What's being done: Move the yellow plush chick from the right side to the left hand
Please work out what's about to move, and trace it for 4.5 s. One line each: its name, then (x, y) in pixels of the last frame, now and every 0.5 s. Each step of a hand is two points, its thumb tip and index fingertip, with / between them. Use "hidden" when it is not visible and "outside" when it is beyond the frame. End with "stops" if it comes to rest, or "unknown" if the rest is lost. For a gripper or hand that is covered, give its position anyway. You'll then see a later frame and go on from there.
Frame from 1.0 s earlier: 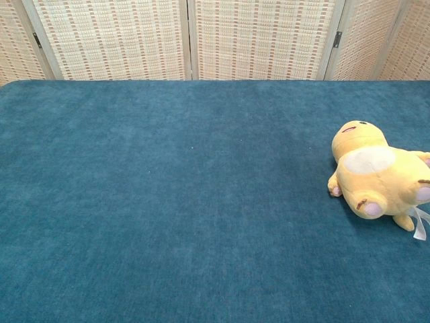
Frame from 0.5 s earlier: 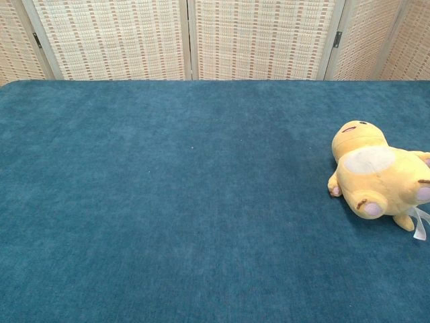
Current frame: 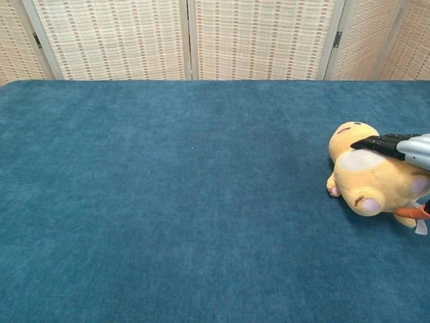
yellow plush chick: (375, 172) (311, 148) (176, 194) (178, 197) (179, 197) (179, 197) (177, 197) (140, 198) (55, 200) (19, 208)
left robot hand: outside outside outside outside (0, 225)/(41, 127) (87, 234)/(146, 146) (164, 238)/(217, 172) (137, 231)/(173, 185) (58, 226)/(87, 183) (20, 231)/(60, 172)
right robot hand: (396, 212)/(351, 146) (320, 173)/(294, 127) (186, 218)/(156, 175) (208, 221)/(156, 134) outside outside outside outside outside outside

